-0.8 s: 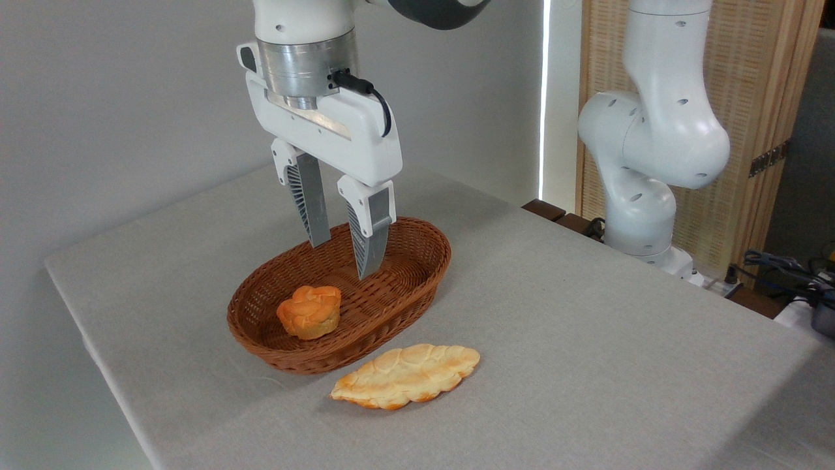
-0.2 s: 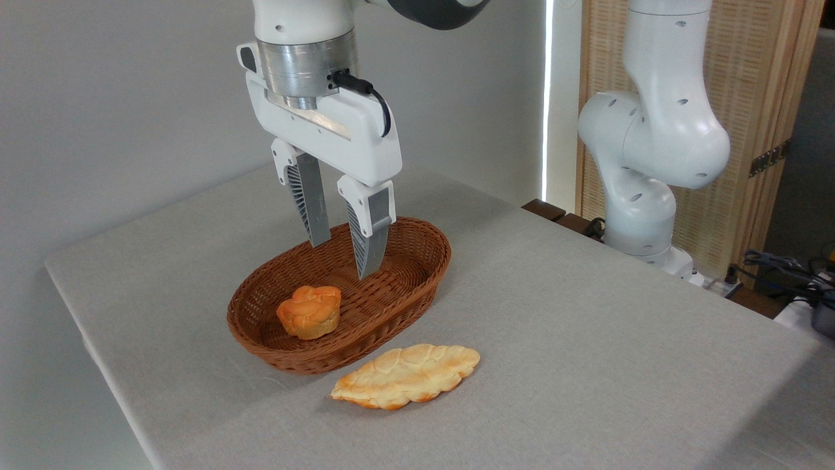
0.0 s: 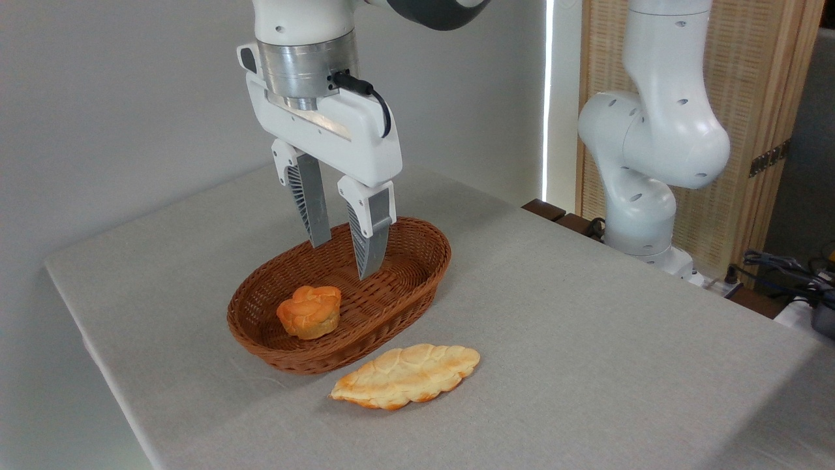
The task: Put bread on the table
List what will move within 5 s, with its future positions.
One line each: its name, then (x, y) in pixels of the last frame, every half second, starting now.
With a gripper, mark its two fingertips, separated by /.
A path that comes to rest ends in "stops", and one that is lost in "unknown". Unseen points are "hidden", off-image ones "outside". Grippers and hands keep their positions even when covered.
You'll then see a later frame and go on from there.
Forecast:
orange muffin-shaped bread: (309, 312) (309, 312) (309, 312) (309, 312) (307, 312) (305, 311) (314, 297) (365, 311) (408, 337) (419, 344) (424, 345)
robot gripper: (321, 245)/(368, 277) (327, 248)/(370, 281) (321, 259)/(356, 291) (313, 279)/(340, 310) (307, 295)/(331, 324) (305, 298)/(324, 323) (312, 282)/(332, 305) (361, 292)/(389, 317) (402, 317)/(434, 343) (384, 305)/(419, 335) (340, 272)/(380, 308)

